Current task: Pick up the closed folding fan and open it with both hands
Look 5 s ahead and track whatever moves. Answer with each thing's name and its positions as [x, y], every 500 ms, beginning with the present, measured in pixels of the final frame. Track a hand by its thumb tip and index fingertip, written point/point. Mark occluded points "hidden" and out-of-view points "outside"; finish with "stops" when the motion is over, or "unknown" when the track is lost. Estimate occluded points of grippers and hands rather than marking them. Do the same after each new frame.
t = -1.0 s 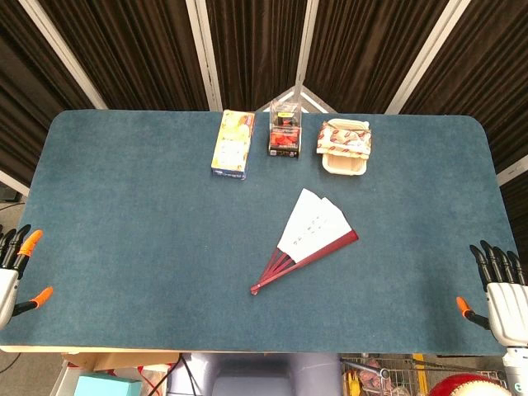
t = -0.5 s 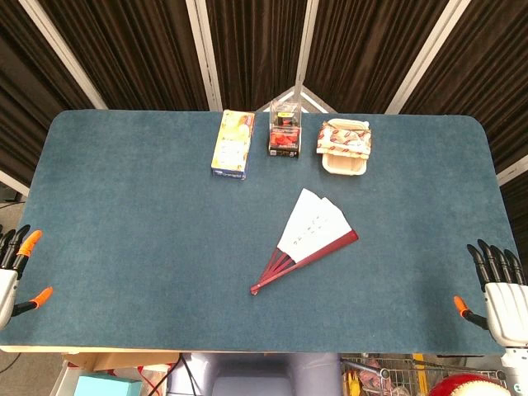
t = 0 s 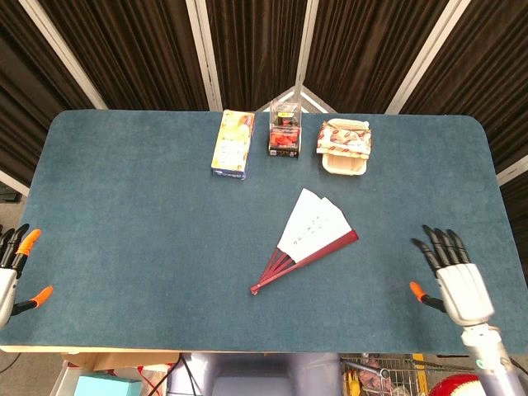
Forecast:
white and red folding fan: [310, 236] [310, 236] [310, 236] [310, 236] [310, 236] [310, 236] [310, 239] [308, 234] [301, 223] [296, 213] [286, 206]
left robot hand: [51, 287]/[40, 230] [54, 287]/[42, 229] [52, 286]/[41, 229] [52, 285]/[40, 228] [51, 284]/[40, 227] [50, 284]/[38, 227] [50, 284]/[38, 227] [53, 285]/[40, 227] [60, 262]/[51, 203] [111, 226]/[111, 170] [169, 215]/[175, 170]
right robot hand: [412, 283]/[412, 239] [356, 285]/[350, 259] [325, 285]/[322, 268] [306, 281]/[306, 264] [296, 280]/[292, 262] [287, 279]/[285, 265] [287, 277]/[285, 271] [284, 264]/[283, 257] [295, 223]/[297, 219] [291, 206]/[294, 202] [282, 198]/[284, 195]

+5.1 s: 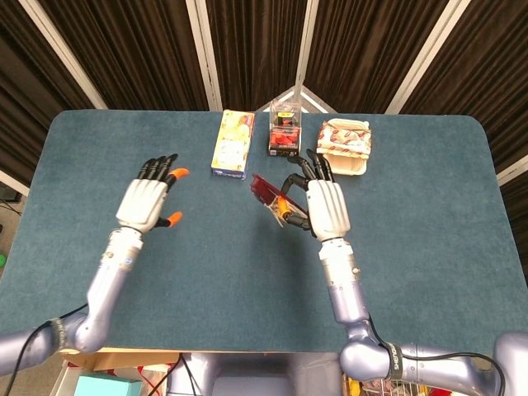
white and red folding fan: [284, 205] [269, 196] [250, 200] [249, 200] [257, 200] [266, 194] [276, 192] [279, 201] [269, 213] [251, 229] [248, 249]
left robot hand: [181, 214]/[187, 172] [218, 213]/[226, 174] [237, 215]/[242, 184] [233, 208]/[235, 196] [211, 196]/[213, 192] [184, 184]/[186, 179] [167, 179]/[168, 175] [167, 184]/[167, 180] [164, 197]/[165, 191] [158, 221]/[160, 211] [158, 236]/[164, 178]
right robot hand: [280, 197]/[282, 194] [269, 191]/[271, 187] [252, 194]/[255, 190] [251, 197]/[253, 193] [264, 196]/[267, 192] [292, 193]/[293, 189] [315, 198]/[316, 193] [323, 209]/[325, 204] [325, 224]/[324, 209] [328, 248]/[320, 211] [322, 270]/[314, 216]

